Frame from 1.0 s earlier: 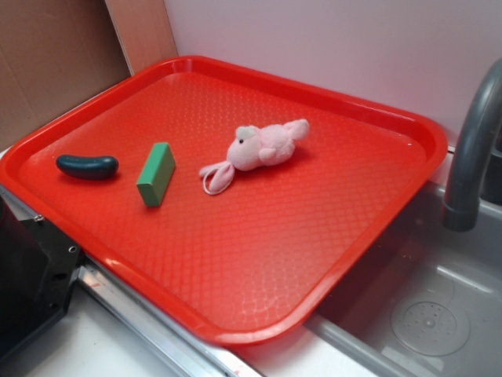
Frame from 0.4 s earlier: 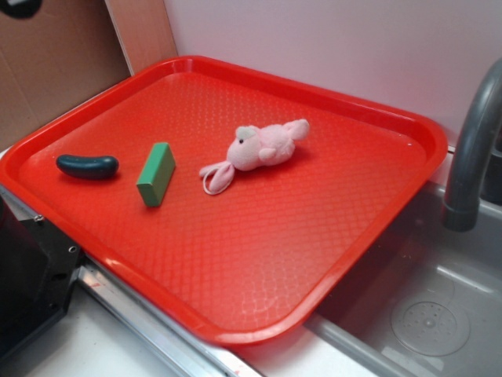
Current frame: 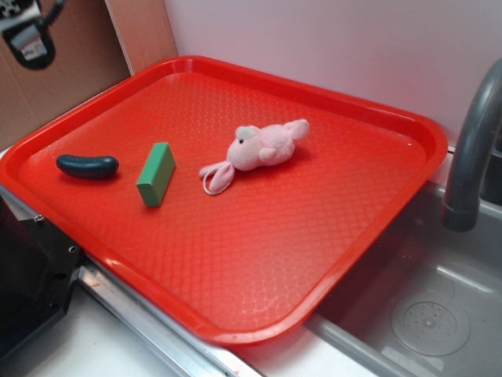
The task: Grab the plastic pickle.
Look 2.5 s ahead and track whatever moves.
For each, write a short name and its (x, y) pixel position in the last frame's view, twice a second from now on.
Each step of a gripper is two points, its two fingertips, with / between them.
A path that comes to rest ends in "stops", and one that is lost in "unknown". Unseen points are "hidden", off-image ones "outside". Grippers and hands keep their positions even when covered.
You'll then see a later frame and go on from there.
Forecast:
dark green plastic pickle: (87, 167) (87, 167) (87, 167) (87, 167) (87, 159) (88, 139)
robot's right gripper: (39, 24)/(54, 56) (76, 61)/(60, 98) (91, 102)/(65, 144) (113, 142)/(86, 182) (125, 157)/(105, 185) (117, 149)/(109, 176)

